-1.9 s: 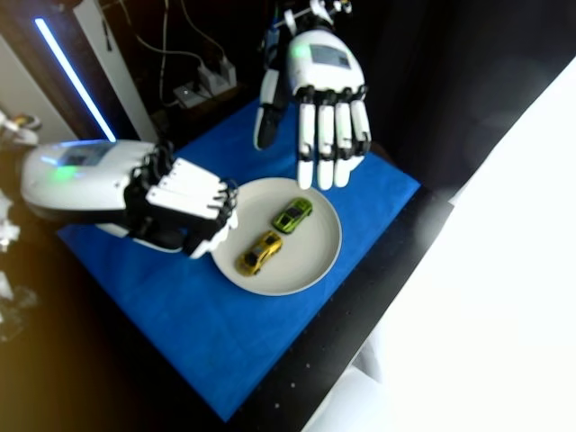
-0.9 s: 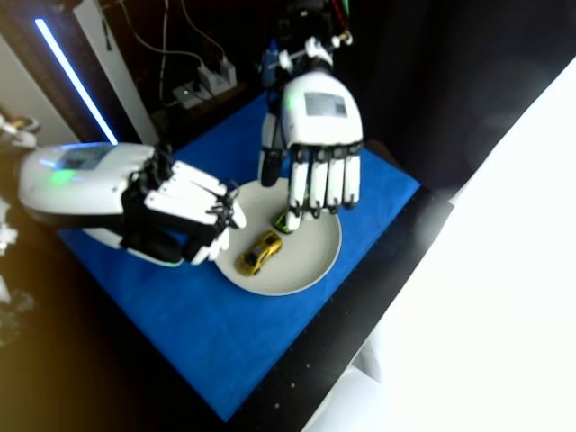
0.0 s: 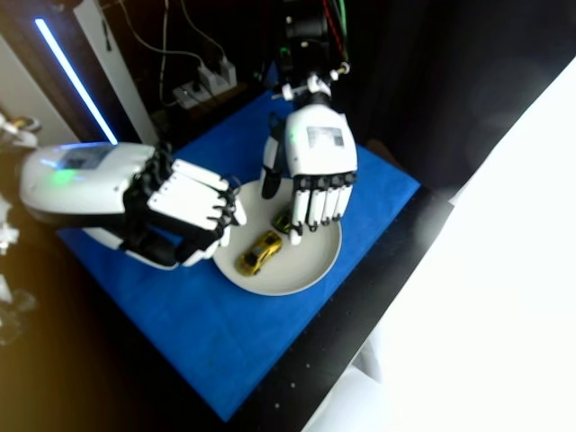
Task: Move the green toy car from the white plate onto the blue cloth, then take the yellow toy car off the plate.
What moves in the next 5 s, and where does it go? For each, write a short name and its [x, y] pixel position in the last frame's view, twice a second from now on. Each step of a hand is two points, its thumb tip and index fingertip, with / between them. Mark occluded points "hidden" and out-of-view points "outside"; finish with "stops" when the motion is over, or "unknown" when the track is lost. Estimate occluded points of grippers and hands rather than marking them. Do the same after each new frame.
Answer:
green toy car: [292, 215] [292, 215] [292, 215] [292, 215] [291, 215] [288, 195] [278, 153] [267, 135] [258, 134] [250, 139] [245, 144]
left robot hand: [176, 262]/[243, 223] [178, 260]/[242, 224] [179, 258]/[241, 224] [181, 257]/[240, 225] [182, 253]/[238, 224] [183, 250]/[237, 224] [183, 249]/[239, 225] [183, 249]/[238, 227] [183, 251]/[235, 229] [184, 247]/[232, 229] [189, 239]/[237, 232]
right robot hand: [267, 197]/[294, 243] [271, 201]/[293, 243] [274, 204]/[292, 242] [277, 208]/[291, 242] [278, 209]/[294, 235] [277, 191]/[290, 214] [267, 153]/[275, 172] [255, 134]/[262, 151] [246, 133]/[252, 149] [236, 128]/[254, 155] [246, 115]/[284, 149]

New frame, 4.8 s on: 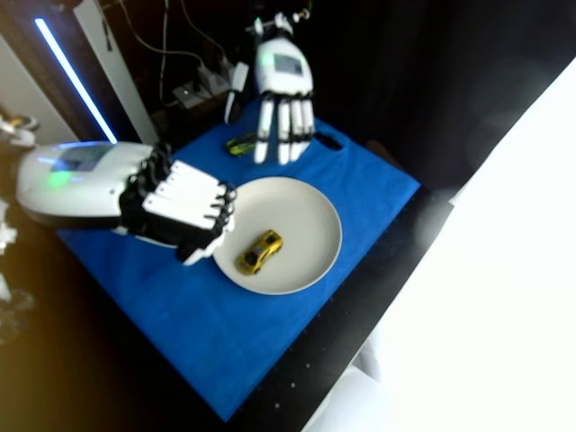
left robot hand: [184, 242]/[231, 228] [203, 242]/[249, 237] [229, 247]/[268, 242] [243, 246]/[280, 243] [246, 243]/[284, 242] [248, 244]/[286, 244] [249, 247]/[286, 247] [250, 247]/[287, 247] [251, 248]/[287, 248] [251, 249]/[285, 250] [252, 250]/[280, 252]
right robot hand: [229, 123]/[259, 162] [254, 112]/[296, 142] [255, 115]/[291, 143] [258, 121]/[288, 147] [265, 123]/[287, 138] [272, 123]/[284, 126] stops

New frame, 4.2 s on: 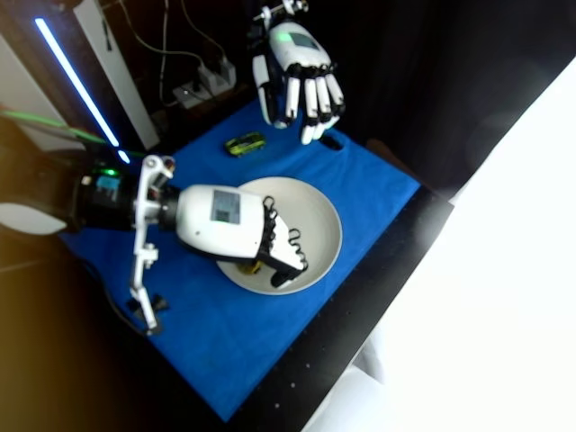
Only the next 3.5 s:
yellow toy car: [259, 253] [260, 255] [260, 256] [260, 258] hidden [235, 250] [205, 237] [168, 220]
left robot hand: [251, 248]/[287, 248] [251, 250]/[283, 251] [252, 251]/[279, 253] [252, 252]/[275, 255] [248, 249]/[270, 252] [227, 244]/[258, 245] [194, 232]/[224, 229] [158, 218]/[185, 212]

